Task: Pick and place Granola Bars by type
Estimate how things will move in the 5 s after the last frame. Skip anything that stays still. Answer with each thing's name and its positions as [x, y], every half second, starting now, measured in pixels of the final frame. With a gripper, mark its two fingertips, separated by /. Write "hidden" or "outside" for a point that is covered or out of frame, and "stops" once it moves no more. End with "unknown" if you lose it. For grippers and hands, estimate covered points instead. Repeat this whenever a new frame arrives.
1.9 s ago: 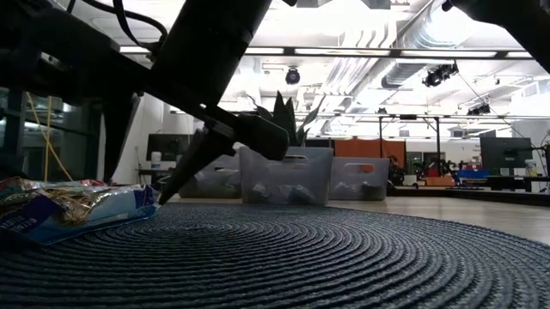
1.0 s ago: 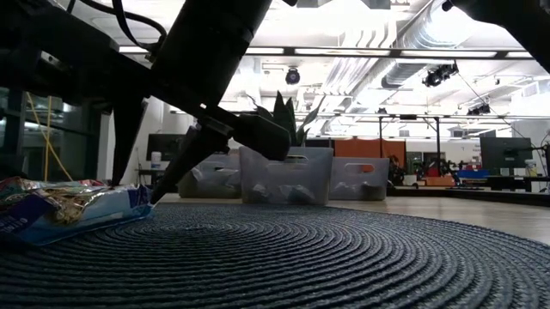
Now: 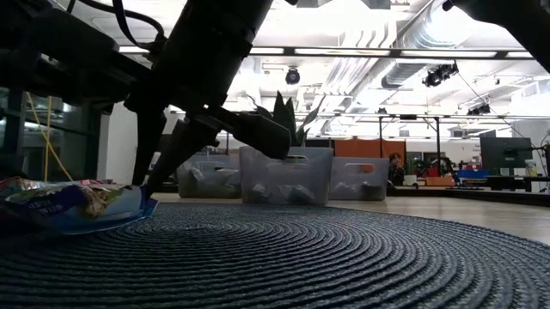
dark blue granola bar: [73, 209] [98, 129] hidden hidden hidden [282, 43] [270, 97] [272, 134] [271, 145] [269, 153] [269, 158]
right gripper: [135, 191]/[143, 197] [144, 125]/[153, 132] outside outside outside [277, 33]/[281, 33] [264, 87]/[269, 88] [266, 125]/[272, 126] [268, 139]/[274, 140] [269, 149]/[276, 150] [269, 155]/[275, 155]

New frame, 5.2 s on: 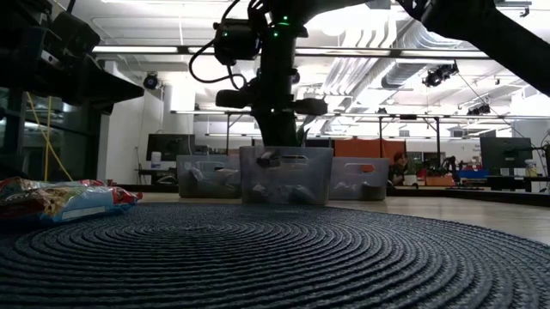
dark blue granola bar: [269, 160] [266, 166] [277, 192] stops
red and light blue granola bar: [65, 205] [65, 205] [65, 205] [65, 205] [65, 205] [65, 205] [65, 205] [65, 205] [66, 205] [69, 205] [79, 206]
round woven placemat: [194, 228] [194, 228] [194, 228] [194, 228] [194, 228] [194, 228] [194, 228] [194, 228] [192, 228] [193, 229] [207, 231]
right gripper: [268, 156]/[275, 157] [265, 162]/[272, 163] [251, 151]/[267, 155] [214, 107]/[237, 121] [143, 58]/[181, 89] [70, 44]/[135, 94] [54, 113]/[123, 158] [66, 120]/[125, 157] [55, 156]/[112, 189] [60, 173]/[120, 196] [81, 189]/[137, 201]

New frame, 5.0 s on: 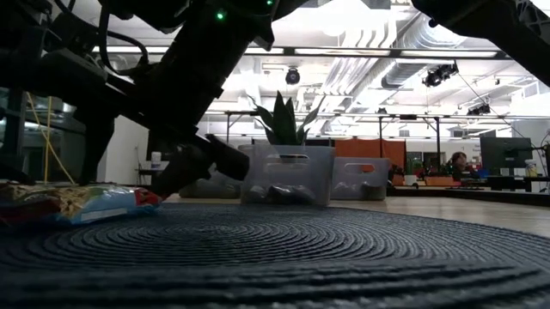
red and light blue granola bar: [60, 196] [58, 195] [60, 189] [65, 185] [83, 179] [97, 145] [118, 56] [180, 7] hidden hidden hidden
red and light blue granola bar: [79, 206] [72, 207] [79, 208] [80, 206] [91, 205] stops
right gripper: [81, 189]/[137, 201] [88, 191]/[132, 200] [103, 191]/[126, 197] [111, 191]/[125, 195] [133, 182]/[149, 189] [143, 153]/[156, 163] [160, 74]/[171, 87] [202, 15]/[213, 26] outside outside outside

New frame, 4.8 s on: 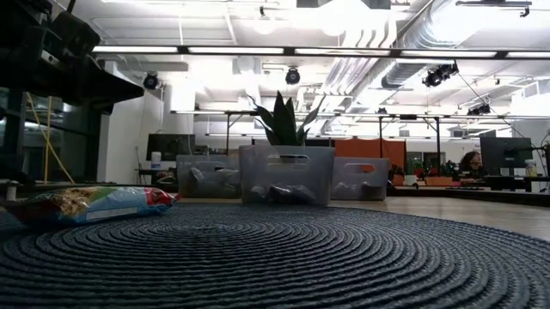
red and light blue granola bar: hidden hidden hidden [375, 63] [380, 69] [379, 85] [371, 141] [345, 162] [351, 171] [351, 181] [351, 184]
right gripper: outside outside outside [370, 58]/[374, 58] [375, 65]/[380, 65] [377, 83]/[382, 83] [367, 139]/[372, 139] [342, 158]/[348, 160] [346, 167]/[353, 168] [345, 162]/[353, 163] [339, 116]/[347, 117]

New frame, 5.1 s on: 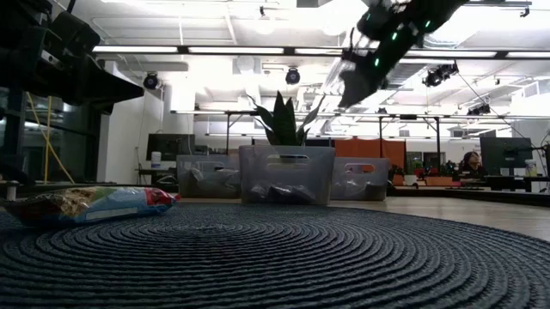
right gripper: [338, 106]/[346, 108] [333, 20]/[343, 22] outside outside outside outside [101, 22]/[153, 65] [111, 76]/[164, 111] [107, 133]/[162, 167] [113, 164]/[163, 194] [113, 184]/[166, 210]

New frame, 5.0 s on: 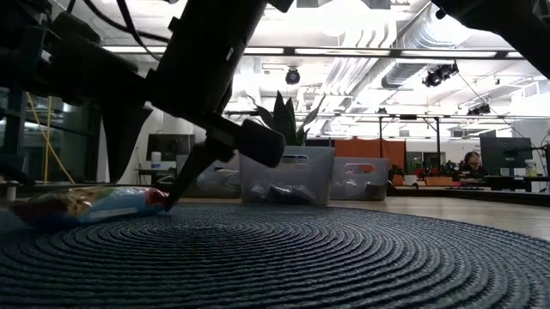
red and light blue granola bar: [93, 206] [86, 206] [70, 199] [48, 188] [51, 120] hidden hidden hidden hidden [357, 72] [381, 117]
round woven placemat: [205, 227] [199, 227] [192, 227] [185, 227] stops
right gripper: [113, 184]/[166, 210] [117, 191]/[158, 212] [109, 190]/[139, 208] [92, 184]/[113, 201] [96, 127]/[114, 151] outside outside outside outside [349, 70]/[356, 70] [370, 115]/[376, 114]

